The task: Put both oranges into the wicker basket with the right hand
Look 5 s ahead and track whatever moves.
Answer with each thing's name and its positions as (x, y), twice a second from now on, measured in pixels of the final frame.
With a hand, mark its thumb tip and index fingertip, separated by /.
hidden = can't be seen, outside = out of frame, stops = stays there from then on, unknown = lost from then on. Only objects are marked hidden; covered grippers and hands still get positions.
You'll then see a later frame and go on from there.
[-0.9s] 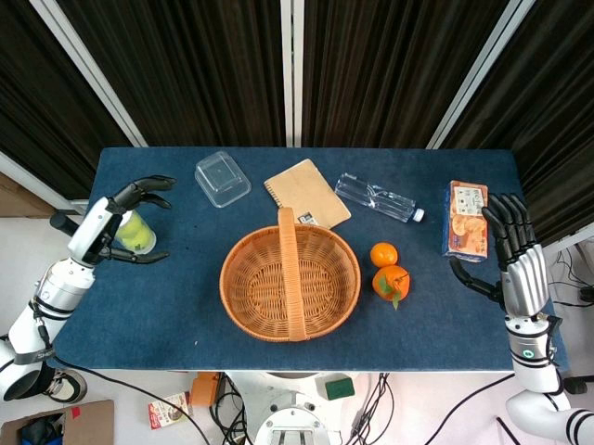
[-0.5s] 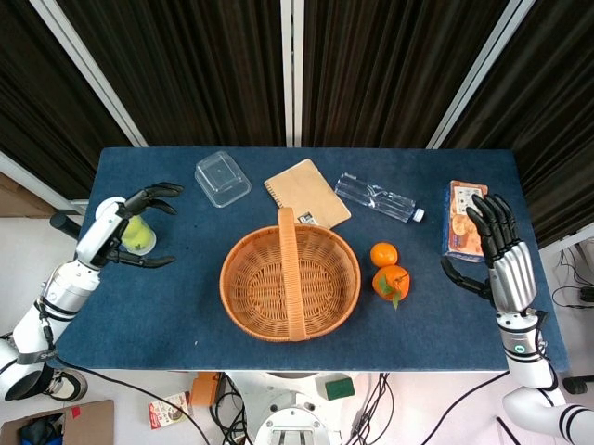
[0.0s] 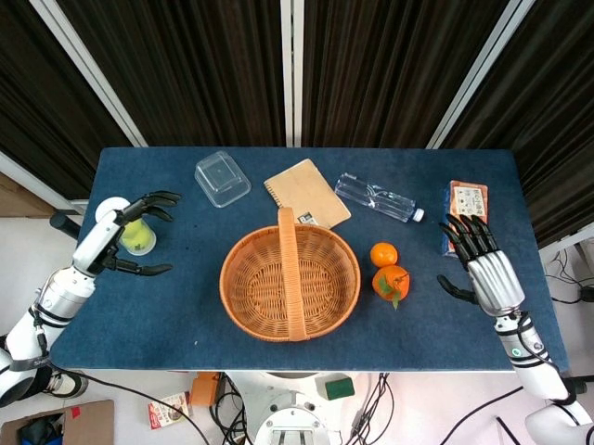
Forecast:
large orange with leaves: (391, 283) (391, 283) (391, 283) (390, 282) (396, 276) (396, 267) (341, 277) (285, 288) (266, 291) (256, 289) (253, 289)
left robot hand: (172, 267)/(181, 197) (174, 273)/(184, 207) (174, 277)/(184, 212) (175, 278)/(184, 214) (173, 280)/(182, 215) (161, 281)/(167, 217) (125, 282)/(120, 219) (99, 281)/(87, 218) (92, 280)/(80, 217) (94, 281)/(83, 218) (100, 283)/(89, 221)
right robot hand: (438, 276)/(440, 223) (430, 304)/(429, 247) (408, 304)/(406, 251) (399, 301)/(395, 257) (403, 293)/(399, 256) (403, 287)/(399, 247) (353, 294)/(342, 255) (300, 303)/(288, 264) (283, 304)/(262, 269) (287, 302)/(264, 259) (340, 285)/(323, 235)

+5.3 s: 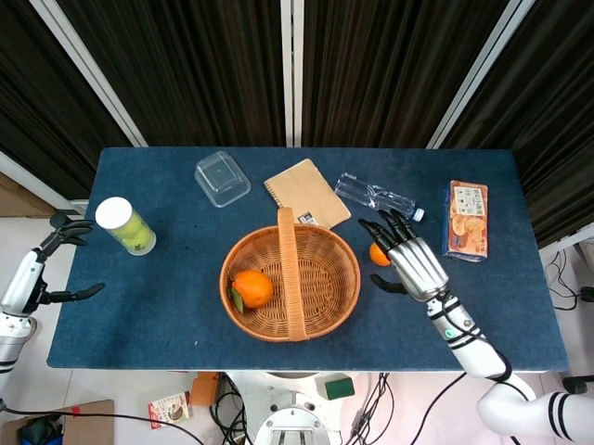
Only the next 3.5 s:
small orange: (382, 252) (382, 252) (382, 252) (376, 251) (349, 252) (309, 276) stops
left robot hand: (104, 285)/(93, 222) (100, 284)/(87, 222) (97, 283)/(84, 221) (96, 283)/(84, 221) (92, 285)/(79, 223) (87, 286)/(72, 225) (83, 288)/(68, 227) (82, 288)/(65, 227)
right robot hand: (371, 275)/(358, 221) (389, 265)/(380, 218) (383, 269)/(371, 230) (375, 265)/(366, 237) (351, 268)/(337, 237) (312, 290)/(298, 259) (313, 291)/(297, 257) (323, 288)/(299, 252)

